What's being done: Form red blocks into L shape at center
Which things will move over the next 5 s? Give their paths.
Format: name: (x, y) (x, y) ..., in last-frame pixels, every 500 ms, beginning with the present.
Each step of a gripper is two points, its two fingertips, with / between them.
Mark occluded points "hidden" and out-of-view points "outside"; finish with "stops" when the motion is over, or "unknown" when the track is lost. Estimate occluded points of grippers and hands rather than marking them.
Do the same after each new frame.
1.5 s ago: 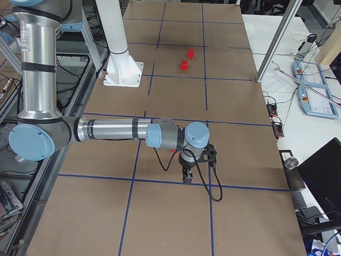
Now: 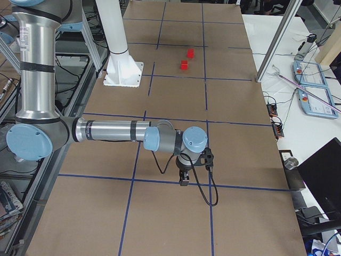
red block: hidden hidden (177, 147) (177, 147) (177, 147) (177, 147) (177, 147) (177, 127) (177, 107) (177, 87) (177, 77)
robot's right gripper: (180, 162)/(181, 181) (182, 156)/(185, 174) (186, 142)/(187, 158) (181, 137)/(183, 152) (177, 141)/(180, 155) (176, 139)/(179, 153) (175, 138)/(177, 152) (174, 140)/(176, 151) (177, 122)/(179, 130) (175, 85)/(176, 91) (175, 73)/(175, 78)

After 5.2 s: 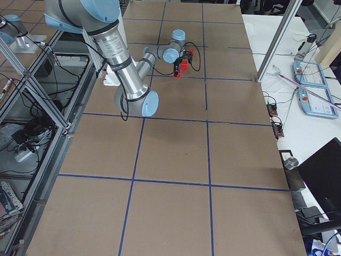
robot's left gripper: outside/(185, 1) outside/(186, 1) outside/(186, 1) outside/(186, 0) outside/(186, 0) outside/(186, 0) (192, 2)/(190, 6) (195, 20)/(193, 22) (185, 44)/(184, 48) (180, 56)/(179, 62) (181, 60)/(181, 66)
robot's right gripper: (175, 71)/(175, 77) (173, 70)/(172, 75) (172, 71)/(171, 76) (172, 72)/(171, 76) (172, 72)/(171, 77) (173, 68)/(172, 76) (178, 64)/(177, 73) (179, 68)/(178, 77) (179, 73)/(178, 82) (179, 75)/(178, 85) (178, 79)/(176, 89)

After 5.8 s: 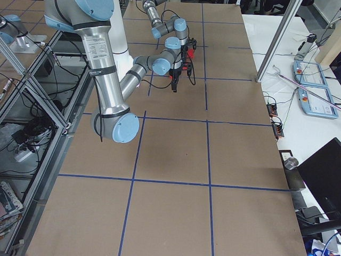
red block: (184, 65) (184, 67) (184, 68) (184, 70) (182, 71) (180, 73) (179, 74) stops
robot's left gripper: (184, 60)/(184, 67) (185, 62)/(185, 66) (186, 64)/(186, 68) (185, 67)/(185, 71) (183, 68)/(182, 72) (181, 69)/(181, 74) (180, 70)/(180, 74) stops

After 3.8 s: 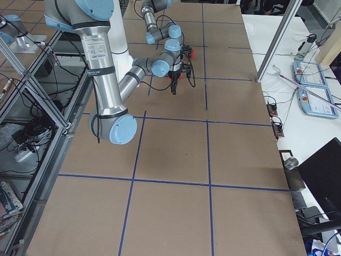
robot's left gripper: (179, 71)/(179, 75) (178, 71)/(178, 75) (178, 70)/(178, 76) (181, 66)/(180, 72) (191, 55)/(191, 61) (196, 46)/(195, 52) (195, 45)/(194, 51) (192, 47)/(192, 53) (191, 49)/(190, 55) stops

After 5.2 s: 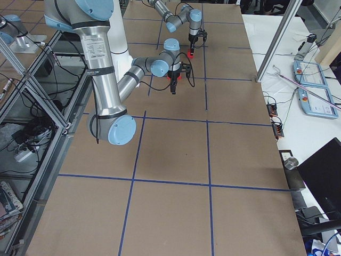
red block: (190, 53) (188, 53) (185, 53) (181, 56) hidden hidden hidden hidden hidden hidden hidden
robot's left gripper: (191, 52)/(190, 55) (191, 49)/(192, 53) (185, 50)/(190, 53) (177, 55)/(184, 56) (174, 59)/(181, 59) (174, 65)/(180, 65) (172, 68)/(179, 67) (172, 68)/(179, 68) (173, 68)/(180, 68) stops

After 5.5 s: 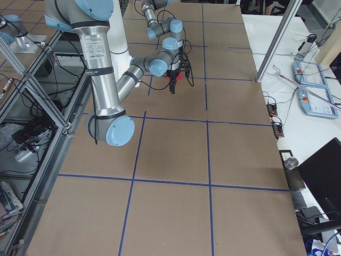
robot's left gripper: (172, 66)/(183, 66) (176, 56)/(187, 57) (182, 41)/(192, 44) (191, 22)/(196, 26) (193, 5)/(195, 9) outside/(193, 0) outside/(190, 0) outside outside outside/(186, 1) outside/(185, 0)
robot's right gripper: (175, 83)/(173, 93) (178, 84)/(177, 94) (188, 92)/(187, 103) (194, 109)/(193, 123) (187, 137)/(188, 153) (174, 154)/(175, 172) (173, 155)/(174, 173) (173, 152)/(174, 170) (171, 158)/(171, 176) (172, 158)/(171, 176) (176, 156)/(177, 174)

